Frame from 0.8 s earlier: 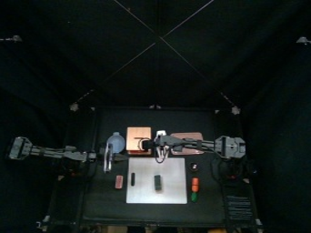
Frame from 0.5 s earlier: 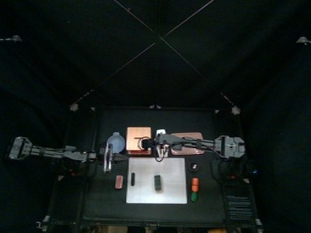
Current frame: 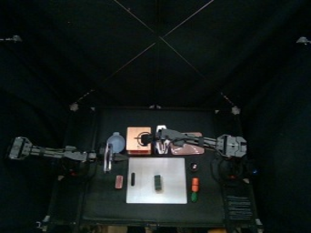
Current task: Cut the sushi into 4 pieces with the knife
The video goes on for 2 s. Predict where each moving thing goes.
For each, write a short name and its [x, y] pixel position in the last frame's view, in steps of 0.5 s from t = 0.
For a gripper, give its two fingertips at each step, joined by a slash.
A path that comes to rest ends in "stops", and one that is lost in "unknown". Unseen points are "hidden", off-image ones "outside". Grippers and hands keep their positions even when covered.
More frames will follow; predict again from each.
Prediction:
red plastic knife: hidden [160, 138] [159, 146] [159, 153] [158, 161]
left gripper: [128, 159]/[128, 157] [128, 159]/[128, 157] [132, 161]/[131, 155] [135, 163]/[134, 154] [139, 165]/[138, 152]
right gripper: [155, 138]/[155, 141] [163, 131]/[163, 133] [164, 140]/[164, 143] [165, 150]/[165, 152] [165, 159]/[165, 161]

